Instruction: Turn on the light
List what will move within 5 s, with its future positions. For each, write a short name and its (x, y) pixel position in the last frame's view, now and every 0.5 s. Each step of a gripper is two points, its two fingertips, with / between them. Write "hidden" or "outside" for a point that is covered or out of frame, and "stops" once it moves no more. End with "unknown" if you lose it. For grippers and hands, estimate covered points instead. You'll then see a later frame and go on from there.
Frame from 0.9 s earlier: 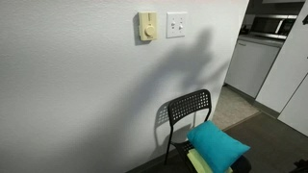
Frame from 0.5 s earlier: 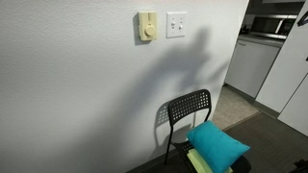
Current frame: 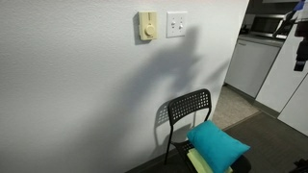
black robot gripper: (298, 71)/(295, 62) (277, 75)/(271, 66) (259, 72)/(252, 63) (242, 68)/(234, 59) (224, 65)/(215, 55) (215, 62)/(206, 50) (206, 59)/(198, 46) (196, 56)/(189, 42) (189, 52)/(183, 38) (186, 51)/(180, 37) (186, 49)/(180, 35)

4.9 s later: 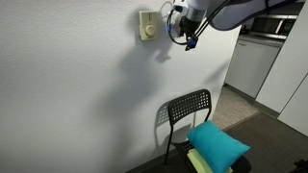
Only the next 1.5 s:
black robot gripper: (186, 50)/(180, 36) (186, 46)/(179, 32) (187, 43)/(181, 29) (192, 42)/(185, 28)

